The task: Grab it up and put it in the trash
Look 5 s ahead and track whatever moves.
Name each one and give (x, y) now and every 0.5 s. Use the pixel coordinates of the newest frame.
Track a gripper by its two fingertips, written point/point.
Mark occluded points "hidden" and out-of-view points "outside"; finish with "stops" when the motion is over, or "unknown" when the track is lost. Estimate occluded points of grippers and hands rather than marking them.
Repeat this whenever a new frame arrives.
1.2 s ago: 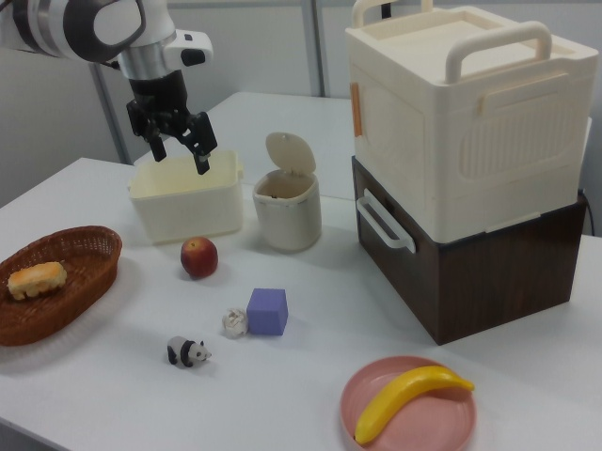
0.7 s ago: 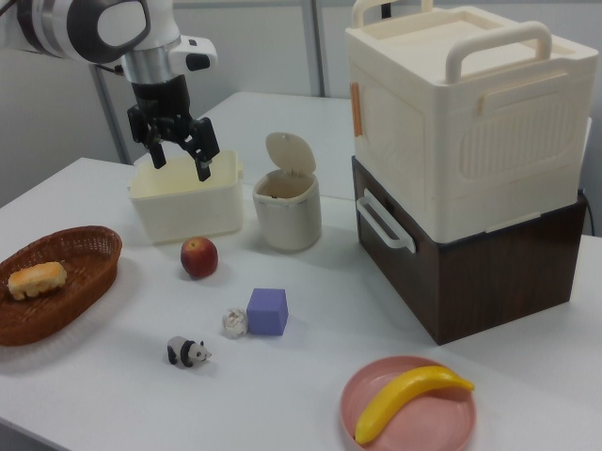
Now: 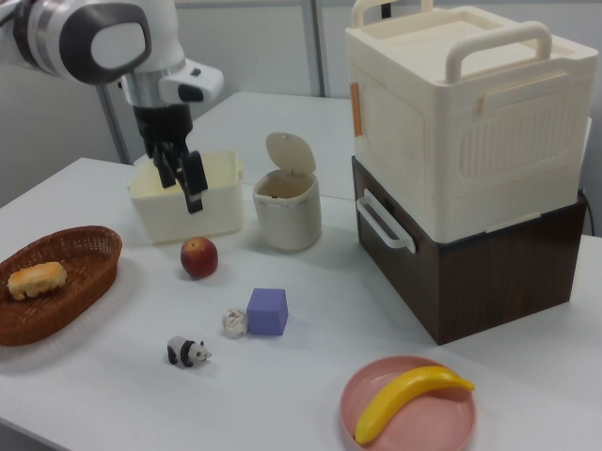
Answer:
white crumpled paper ball: (235, 323) (235, 323) (235, 323) (235, 323) (235, 323) (236, 323) (237, 322) (239, 322) (231, 304) (229, 260) (242, 186)
gripper: (197, 211)/(173, 189) (205, 257)/(194, 230) (226, 279)/(214, 254) (236, 305)/(224, 282) (244, 320)/(230, 298) (246, 330)/(232, 308) (247, 336)/(233, 314) (246, 331)/(242, 325) (243, 326)/(239, 322) (227, 266)/(224, 263) (247, 192)/(244, 188)

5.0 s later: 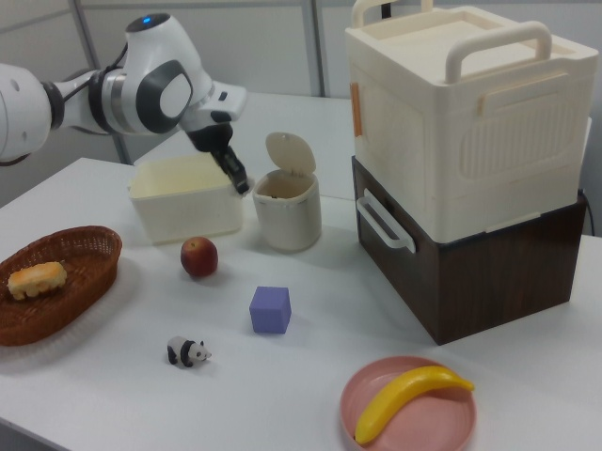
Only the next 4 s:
white crumpled paper ball: (242, 186) (265, 163) hidden hidden hidden hidden hidden hidden hidden
gripper: (247, 192)/(244, 188) (270, 169)/(266, 166) (284, 166)/(280, 163) (290, 180)/(280, 174) (296, 181)/(268, 164) (278, 162)/(250, 148) (201, 174)/(165, 172) (186, 189)/(147, 181) (189, 190)/(151, 181)

